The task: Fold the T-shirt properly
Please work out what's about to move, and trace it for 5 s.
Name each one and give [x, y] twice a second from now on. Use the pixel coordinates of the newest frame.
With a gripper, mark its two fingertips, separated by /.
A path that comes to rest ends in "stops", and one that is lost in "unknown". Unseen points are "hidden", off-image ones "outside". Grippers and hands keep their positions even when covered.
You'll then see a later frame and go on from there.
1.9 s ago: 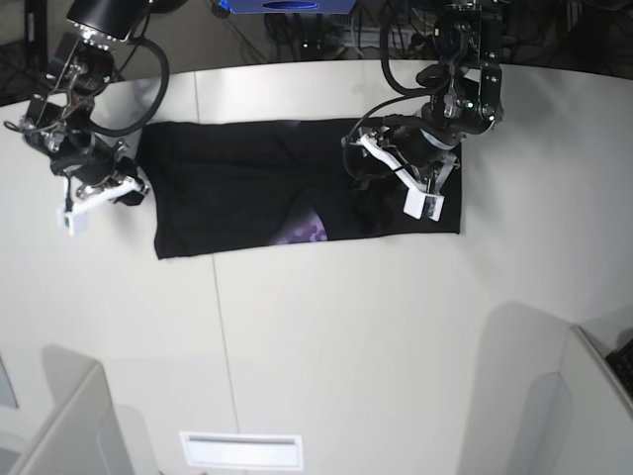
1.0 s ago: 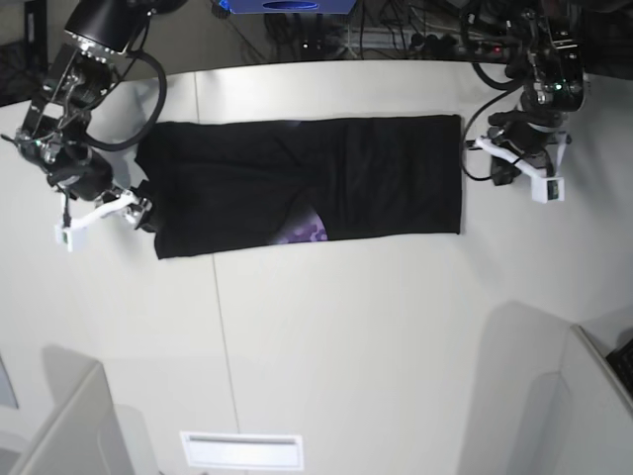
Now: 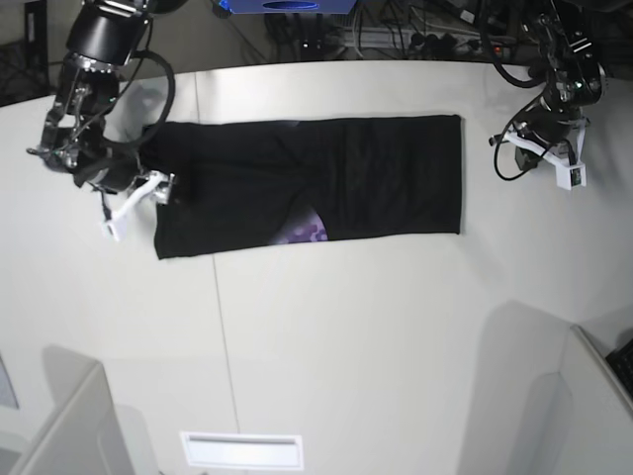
black T-shirt with sun print: [303, 184] [306, 182] [287, 184] [306, 183] [326, 183] [345, 182] [362, 182] [371, 180] stops
robot's left gripper: [519, 168]/[519, 169] [483, 177]/[483, 177] [435, 183]/[435, 183] [451, 181]/[451, 181] [463, 178]/[463, 178] [437, 181]/[436, 181] [433, 181]/[433, 181] [436, 176]/[436, 176] [518, 138]/[518, 138] [588, 117]/[588, 117] [596, 117]/[595, 117]
robot's right gripper: [191, 199]/[161, 191] [194, 190]/[185, 188] [170, 204]/[167, 203] [212, 218]/[208, 218] [287, 207]/[283, 208] [326, 207]/[322, 208] [377, 204]/[373, 205] [412, 200]/[408, 201] [404, 207]/[400, 207] [421, 203]/[384, 207] [453, 194]/[416, 203]

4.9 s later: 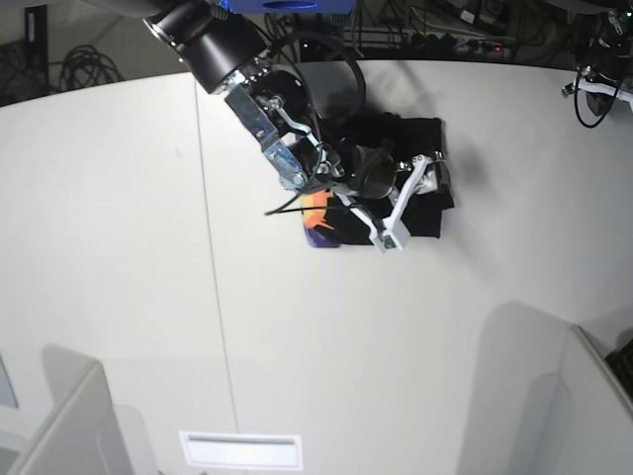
black T-shirt with sun print: [373, 180] [376, 179] [381, 178] [381, 178] [381, 178] [371, 179] [362, 179] [329, 171] [297, 164] [298, 174] [303, 181]
robot's left gripper: [595, 115]/[595, 115] [595, 117]/[595, 117] [562, 130]/[561, 130] [505, 168]/[505, 168] [481, 191]/[434, 190] [428, 190]/[410, 190] [392, 207]/[385, 203] [337, 213]/[335, 205] [287, 199]/[288, 190] [287, 213]/[289, 203] [272, 313]/[270, 255]
robot's right gripper: [444, 191]/[407, 199] [490, 173]/[455, 194] [425, 243]/[402, 253] [221, 251]/[221, 251] [190, 231]/[189, 231] [181, 225]/[181, 225] [117, 196]/[117, 196] [96, 138]/[96, 138] [99, 117]/[99, 117] [100, 128]/[100, 128] [111, 139]/[111, 139]

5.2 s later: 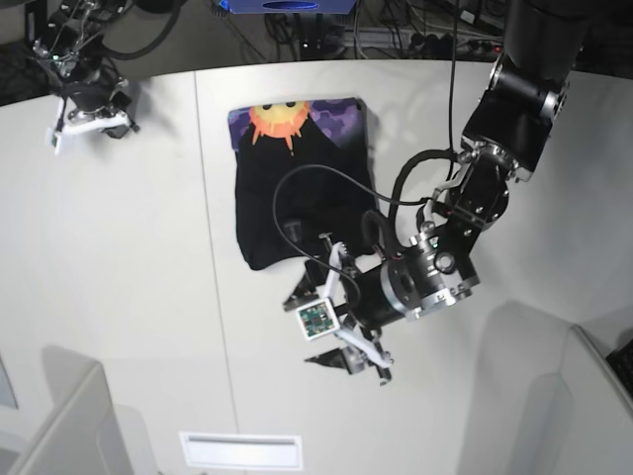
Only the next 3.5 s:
robot's left gripper: [300, 356]/[281, 305] [379, 232]/[379, 231] [422, 142]/[421, 142] [415, 29]/[415, 29] outside outside outside [367, 12]/[367, 12]
robot's right gripper: [116, 141]/[116, 141] [117, 135]/[117, 135] [112, 81]/[111, 81] [113, 15]/[112, 15] outside outside outside outside

